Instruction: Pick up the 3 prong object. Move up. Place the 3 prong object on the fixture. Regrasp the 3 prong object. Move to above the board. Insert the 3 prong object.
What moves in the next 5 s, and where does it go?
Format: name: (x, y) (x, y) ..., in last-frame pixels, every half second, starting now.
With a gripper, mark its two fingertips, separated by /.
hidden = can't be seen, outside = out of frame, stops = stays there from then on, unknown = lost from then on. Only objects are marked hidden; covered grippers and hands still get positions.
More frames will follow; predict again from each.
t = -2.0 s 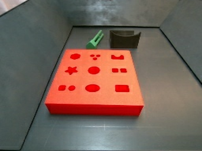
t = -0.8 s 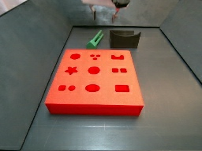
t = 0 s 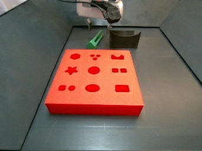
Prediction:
green three-prong object: (95, 40) (95, 40) (95, 40) (92, 40) (91, 40) (91, 37) (90, 31) (89, 20) (91, 5) (103, 1) (121, 2)
gripper: (108, 33)/(92, 31) (107, 37)/(92, 35) (106, 38)/(91, 36) (102, 37)/(95, 36) (101, 37)/(94, 36) (102, 37)/(95, 35) (101, 28)/(94, 26) (102, 18)/(94, 17) (102, 3)/(93, 2) outside outside/(112, 0)

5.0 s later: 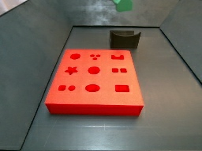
green three-prong object: (121, 2) (132, 3) (136, 1) (133, 4) (131, 7) (129, 12) (128, 26) (128, 32) stops
gripper: outside/(112, 0) outside/(120, 1) (133, 3)/(123, 3) (131, 2)/(122, 2) (130, 8)/(121, 8) (128, 24)/(120, 24) (128, 37)/(120, 37) (133, 38)/(116, 37) (136, 25)/(117, 25) (140, 14)/(120, 13) outside

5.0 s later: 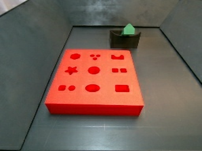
green three-prong object: (127, 33) (127, 33) (127, 33) (127, 33) (127, 33) (127, 33) (127, 33) (127, 33) hidden (130, 23) (136, 5)
gripper: outside outside outside outside outside outside (142, 7)/(119, 7) (138, 23)/(118, 24) (137, 35)/(117, 36) (134, 29)/(125, 29) (140, 10)/(131, 11)

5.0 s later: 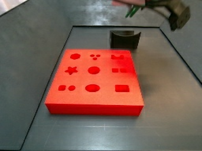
green three-prong object: (136, 5) (139, 0) hidden hidden (109, 0) (111, 0) (114, 0) (115, 0) (111, 3) (105, 15) (102, 23)
gripper: (140, 10)/(131, 11) outside outside outside outside outside outside outside outside (112, 5)/(99, 2) (109, 18)/(98, 14)

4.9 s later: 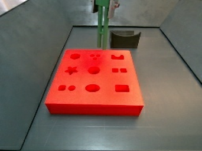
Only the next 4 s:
green three-prong object: (103, 22) (101, 25) (100, 28) (100, 30) (99, 31) (98, 32) (98, 34) (98, 39) (99, 43)
gripper: (110, 18)/(98, 14) (107, 23)/(97, 18) (105, 26)/(96, 20) (104, 29)/(96, 24) (102, 31)/(96, 25) (100, 31)/(94, 25) (97, 32)/(92, 26) (98, 35)/(93, 29) (100, 46)/(95, 40)

